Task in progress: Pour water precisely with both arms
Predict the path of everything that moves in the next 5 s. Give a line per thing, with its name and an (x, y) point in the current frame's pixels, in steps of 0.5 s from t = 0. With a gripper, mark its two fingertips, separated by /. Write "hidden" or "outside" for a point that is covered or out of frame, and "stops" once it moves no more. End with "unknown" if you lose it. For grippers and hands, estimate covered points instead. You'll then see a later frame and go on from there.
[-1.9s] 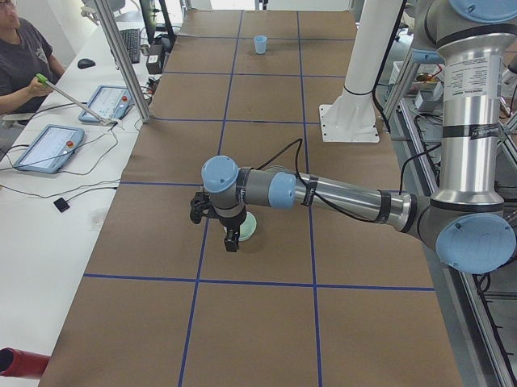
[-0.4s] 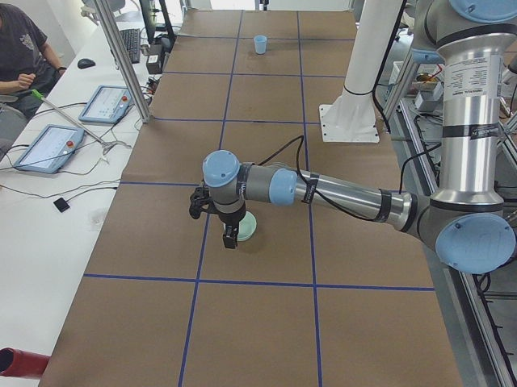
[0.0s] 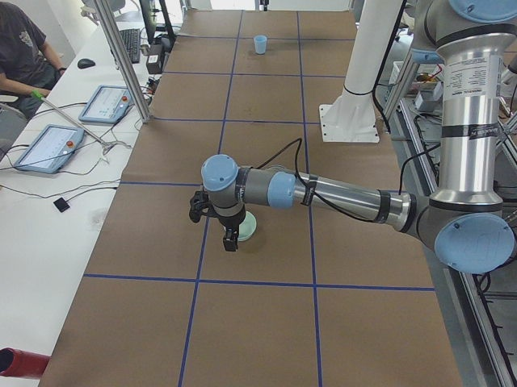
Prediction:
pale green bowl: (241, 226) hidden hidden hidden hidden hidden hidden hidden hidden hidden (254, 116)
robot's left gripper: (235, 250)/(240, 224) (236, 253)/(242, 229) (238, 260)/(244, 236) (233, 255)/(237, 232) (235, 251)/(238, 231) (237, 240)/(238, 236) (236, 187)/(236, 187) (247, 130)/(247, 129) (252, 124)/(252, 123) stops

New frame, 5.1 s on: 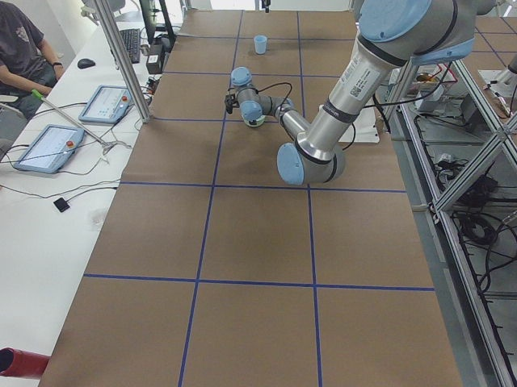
light blue cup: (260, 44) (260, 44) (260, 44) (260, 44) (260, 44) (260, 44) (260, 44) (260, 45) (260, 45) (258, 46) (251, 50)
robot's left gripper: (255, 124)/(254, 120) (251, 116)/(250, 101) (246, 114)/(246, 99) (245, 115)/(245, 99) (245, 115)/(244, 99) (243, 115)/(242, 100) (236, 132)/(235, 116) (233, 147)/(233, 130) (233, 148)/(233, 131) (233, 148)/(233, 131) (232, 161)/(233, 143)
robot's right gripper: (267, 12)/(263, 7) (265, 15)/(259, 10) (265, 17)/(257, 12) (268, 21)/(259, 15) (269, 26)/(260, 21) (268, 33)/(259, 28) (267, 38)/(259, 32) (266, 42)/(258, 37) (264, 46)/(256, 41) (261, 47)/(255, 43) (251, 51)/(245, 46)

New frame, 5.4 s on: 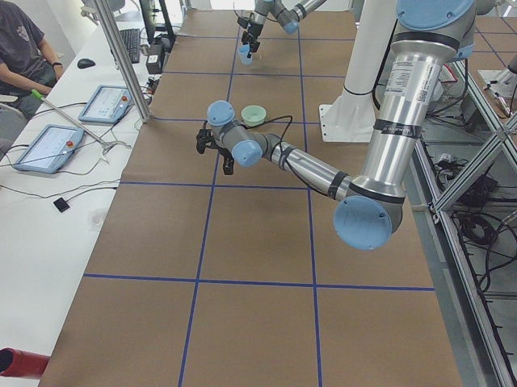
light blue cup: (246, 54) (248, 71) (250, 88) (250, 92) (249, 93) (248, 93) (249, 92) (250, 90) (250, 88) stops
robot's left gripper: (231, 178)/(234, 160) (229, 186)/(233, 167) (229, 188)/(232, 170) (229, 189)/(232, 172) (229, 189)/(232, 172) (229, 190)/(232, 172) (229, 190)/(232, 173) (231, 193)/(234, 175) (232, 194)/(235, 177) stops
robot's right gripper: (249, 62)/(244, 56) (255, 83)/(250, 75) (257, 96)/(252, 86) (256, 101)/(249, 91) (256, 99)/(247, 89) (254, 95)/(243, 87) (255, 96)/(245, 89) (256, 92)/(246, 86) stops

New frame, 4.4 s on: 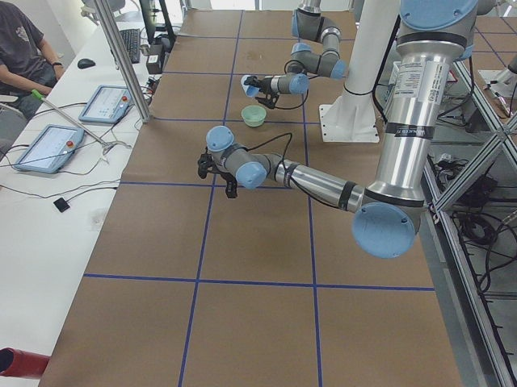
light blue cup: (250, 85) (250, 86) (252, 77) (254, 67) (256, 61) (258, 55) (260, 50) (261, 45) stops
robot's left gripper: (235, 195)/(237, 178) (235, 195)/(237, 178) (234, 193)/(237, 176) (234, 189)/(236, 171) (234, 187)/(237, 169) (235, 185)/(237, 167) stops
robot's right gripper: (255, 89)/(246, 84) (255, 91)/(246, 84) (254, 93)/(247, 82) (257, 76)/(252, 65) (259, 64)/(257, 55) (260, 53)/(259, 46) (260, 48)/(260, 42) stops

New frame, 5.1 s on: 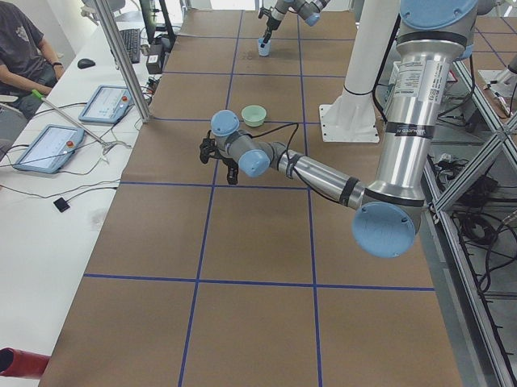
pale green bowl: (254, 116) hidden hidden hidden hidden hidden (251, 133) (252, 176) (251, 205) (249, 218) (248, 225)
robot's left gripper: (235, 182)/(238, 164) (235, 177)/(237, 160) (241, 152)/(241, 136) (251, 131)/(250, 118) (258, 127)/(257, 117) (257, 121)/(257, 120) (254, 138)/(254, 138) (253, 188)/(253, 188) (249, 218)/(249, 218) (245, 231)/(245, 230) (244, 236)/(245, 234)
robot's right gripper: (262, 47)/(263, 39) (258, 36)/(260, 30) (256, 28)/(257, 22) (253, 17)/(253, 10) (254, 13)/(253, 7) stops

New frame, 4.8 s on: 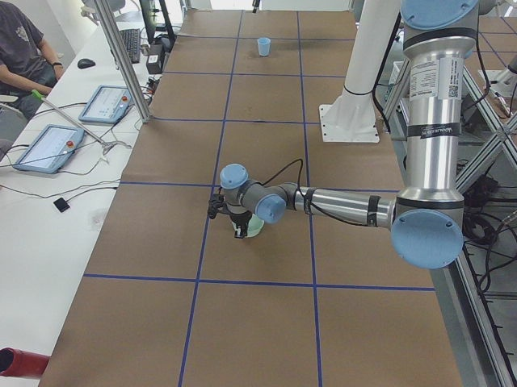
robot's left gripper: (245, 235)/(245, 235) (238, 237)/(241, 222) (224, 235)/(229, 211) (210, 260)/(216, 232) (216, 273)/(221, 244) (214, 275)/(218, 246) (213, 276)/(218, 247) (215, 273)/(220, 245) (217, 268)/(223, 240) (225, 267)/(231, 239) (226, 267)/(231, 239)
robot's right gripper: (254, 12)/(253, 6) (253, 12)/(253, 6) (249, 13)/(249, 6) (246, 7)/outside (249, 6)/outside (250, 6)/outside (250, 4)/outside (254, 2)/outside stops

